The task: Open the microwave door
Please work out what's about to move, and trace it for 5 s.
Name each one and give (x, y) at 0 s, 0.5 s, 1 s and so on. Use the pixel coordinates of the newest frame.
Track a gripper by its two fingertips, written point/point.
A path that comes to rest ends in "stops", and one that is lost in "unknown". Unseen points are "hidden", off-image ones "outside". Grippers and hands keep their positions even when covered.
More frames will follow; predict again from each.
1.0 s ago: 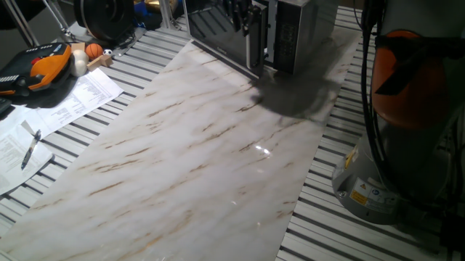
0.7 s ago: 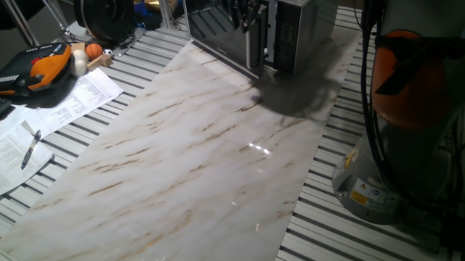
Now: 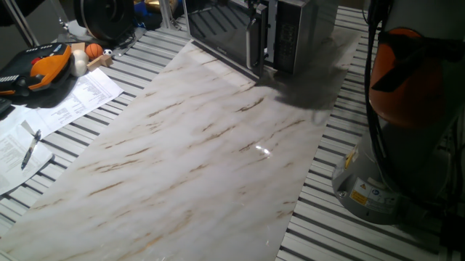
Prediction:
microwave door with silver handle: (225, 32) (225, 32) (225, 32) (225, 32) (223, 33) (217, 36) stops
gripper: (255, 12)/(255, 12) (260, 2)/(260, 2) outside outside (254, 5)/(254, 5) (241, 8)/(241, 8) (250, 8)/(250, 8) (251, 12)/(251, 12) (252, 18)/(252, 18) stops

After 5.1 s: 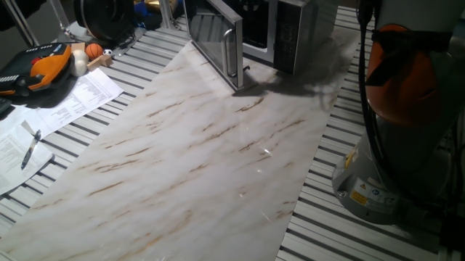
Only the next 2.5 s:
gripper: (251, 17)/(251, 17) (251, 17)/(251, 17) (251, 16)/(251, 16) (245, 9)/(245, 9) (228, 31)/(228, 31) (225, 48)/(225, 48)

